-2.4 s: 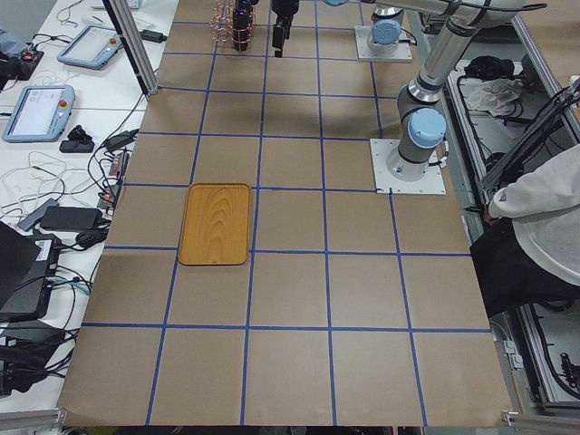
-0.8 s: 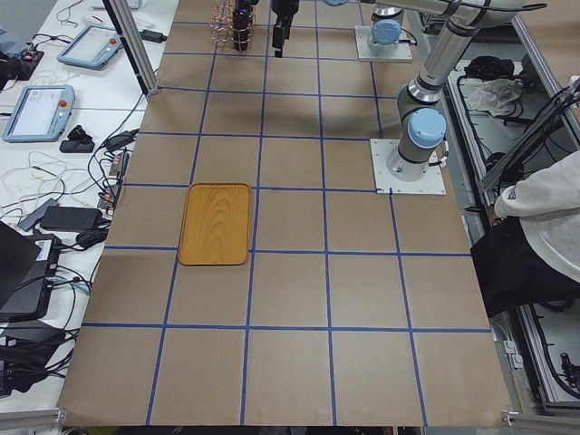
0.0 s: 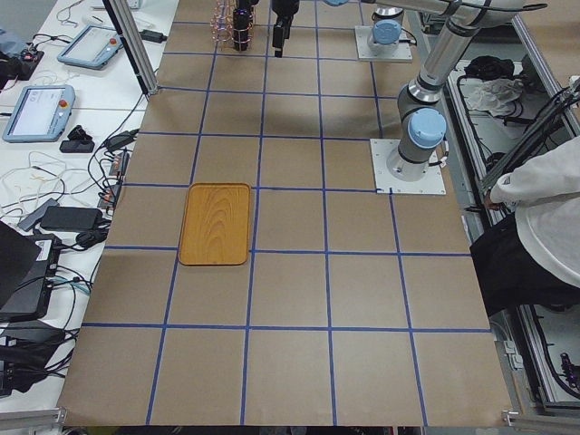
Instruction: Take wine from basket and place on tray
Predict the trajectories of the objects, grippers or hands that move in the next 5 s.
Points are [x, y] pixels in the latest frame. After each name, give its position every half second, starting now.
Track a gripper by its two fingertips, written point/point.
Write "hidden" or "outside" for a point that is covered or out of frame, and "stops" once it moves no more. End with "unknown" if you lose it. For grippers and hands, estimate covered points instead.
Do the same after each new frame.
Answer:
dark wine bottle: [243, 11] [251, 8] [260, 6] [268, 27] [277, 56] [285, 77] [294, 88] stops
robot's left gripper: [279, 57]/[285, 40] [279, 57]/[285, 40] [279, 58]/[285, 40] [276, 65]/[281, 46] [274, 73]/[279, 54] [274, 74]/[278, 55] [274, 74]/[278, 55] [275, 74]/[279, 55] [275, 73]/[279, 54] [278, 61]/[279, 42] [279, 46]/[277, 29]
robot's right gripper: outside outside outside outside [278, 29]/[279, 25] [293, 55]/[294, 50] [301, 64]/[302, 59] [300, 63]/[302, 53] [284, 40]/[288, 26] [263, 11]/outside outside

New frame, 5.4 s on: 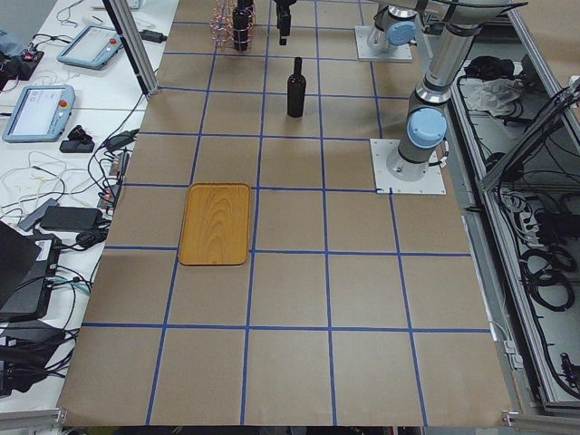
robot's left gripper: [283, 45]/[280, 30] [282, 45]/[280, 29] [280, 49]/[279, 33] [278, 56]/[277, 40] [278, 63]/[277, 47] [281, 67]/[281, 51] [288, 74]/[289, 59] [297, 76]/[298, 61] stops

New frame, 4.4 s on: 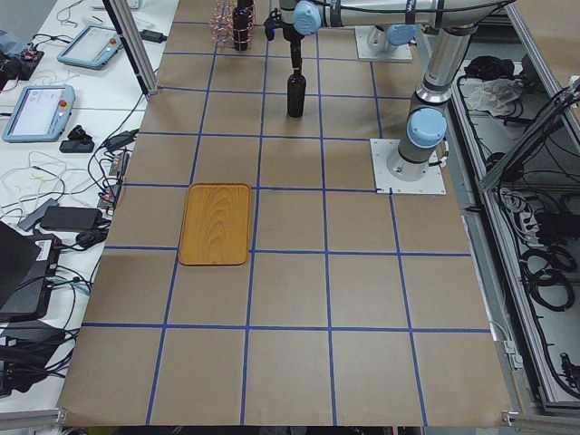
dark wine bottle: [296, 91] [296, 91] [296, 91] [296, 91] [296, 90] [292, 87] [280, 98] [265, 117] [249, 136] [237, 155] [228, 175]
robot's left gripper: [298, 74]/[298, 60] [296, 74]/[296, 60] [296, 74]/[296, 61] [296, 73]/[296, 63] [296, 72]/[296, 66] [293, 68]/[293, 62] [280, 65]/[280, 59] [265, 82]/[265, 75] [249, 112]/[251, 105] [227, 139]/[230, 132] [213, 169]/[217, 161]

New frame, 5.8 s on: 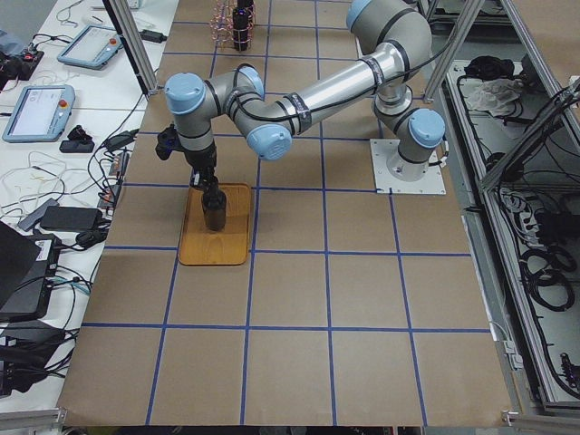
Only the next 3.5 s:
robot's left gripper: [208, 192]/[211, 183] [209, 195]/[212, 186] [208, 199]/[214, 181] [212, 174]/[220, 155] [233, 109]/[241, 92] [257, 60]/[264, 46] [269, 48]/[276, 33] [270, 47]/[277, 30]

